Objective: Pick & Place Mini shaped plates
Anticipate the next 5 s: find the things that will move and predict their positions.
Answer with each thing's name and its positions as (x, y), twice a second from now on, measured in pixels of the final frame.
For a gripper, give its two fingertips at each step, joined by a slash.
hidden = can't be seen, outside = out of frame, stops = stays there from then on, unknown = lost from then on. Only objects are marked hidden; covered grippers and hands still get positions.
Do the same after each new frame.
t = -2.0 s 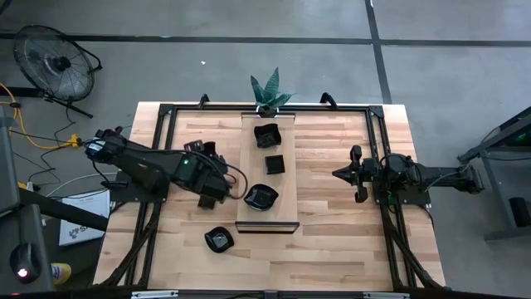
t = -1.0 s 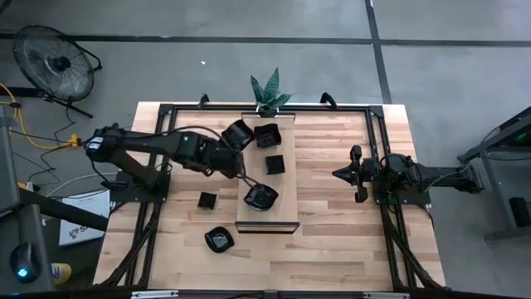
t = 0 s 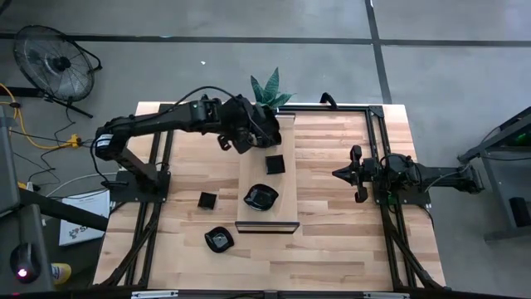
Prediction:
robot's left gripper: (256, 130)/(256, 130) (259, 134)/(259, 134) (255, 137)/(255, 137) (257, 138)/(257, 138) (258, 139)/(258, 139) (259, 138)/(258, 138) (260, 135)/(256, 138) (260, 136)/(257, 138) (258, 136)/(254, 138) (238, 141)/(235, 145) (214, 151)/(215, 155)

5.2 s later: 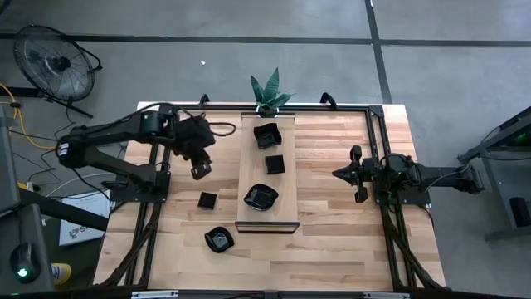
robot's left gripper: (210, 156)/(211, 160) (201, 180)/(204, 183) (204, 195)/(206, 198) (203, 190)/(206, 192) (203, 192)/(207, 193) (202, 195)/(205, 196) (203, 197)/(207, 199) (205, 198)/(205, 198) (206, 196)/(206, 196) (206, 191)/(206, 191) (207, 184)/(207, 184)

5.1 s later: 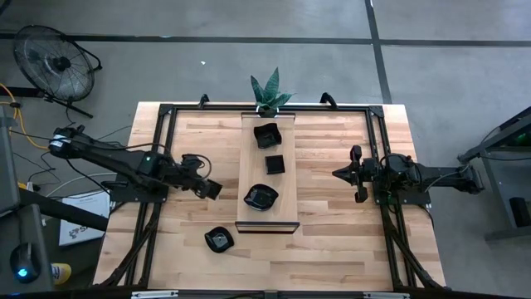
black square mini plate: (212, 189) (218, 176) (227, 164) (253, 155) (266, 156) (272, 158) (276, 159) stops
robot's left gripper: (207, 182)/(207, 182) (211, 166)/(211, 166) (220, 156)/(220, 156) (247, 147)/(247, 147) (265, 143)/(265, 143) (264, 150)/(264, 150) (269, 153)/(269, 153) (269, 155)/(269, 155) (267, 155)/(267, 155) (266, 155)/(268, 156) (262, 155)/(266, 156)

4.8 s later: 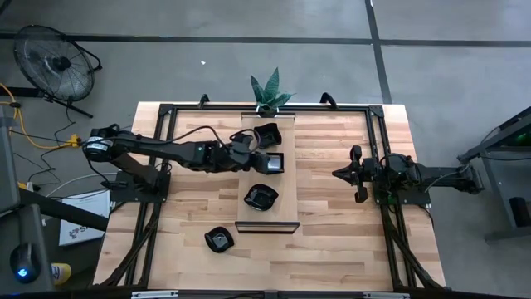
black rounded mini plate: (219, 239) (219, 239) (219, 239) (219, 239) (219, 239) (219, 239) (219, 239) (218, 237) (218, 236) (219, 235) (216, 226)
robot's left gripper: (266, 156)/(270, 157) (253, 153)/(257, 155) (227, 169)/(231, 173) (214, 189)/(217, 194) (207, 209)/(209, 215) (207, 222)/(209, 227) (212, 228)/(214, 233) (215, 227)/(216, 229) (216, 227)/(216, 227) (216, 227)/(216, 227) (210, 218)/(210, 218)

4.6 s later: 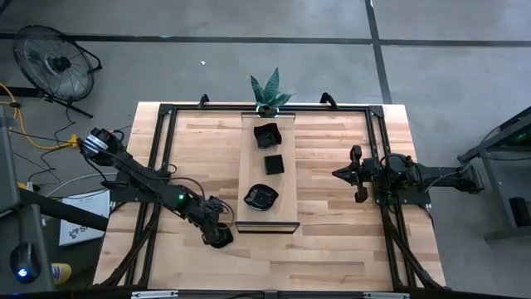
black rounded mini plate: (219, 235) (215, 222) (211, 209) (220, 201) (239, 196) (256, 192) (265, 192) (264, 193) stops
robot's left gripper: (216, 226)/(216, 226) (209, 214)/(209, 214) (205, 200)/(205, 200) (211, 185)/(211, 185) (236, 180)/(236, 180) (249, 183)/(249, 183) (257, 185)/(257, 185) (253, 185)/(253, 185) (251, 188)/(251, 188) stops

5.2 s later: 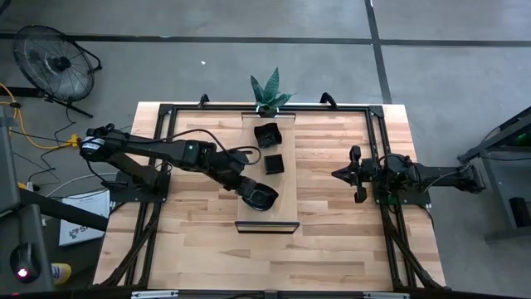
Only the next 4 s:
robot's left gripper: (249, 188)/(253, 190) (247, 185)/(255, 190) (228, 178)/(233, 186) (217, 174)/(217, 175) (212, 167)/(212, 167) (209, 168)/(209, 168) (209, 163)/(209, 163) (210, 173)/(210, 173) (211, 174)/(211, 174)

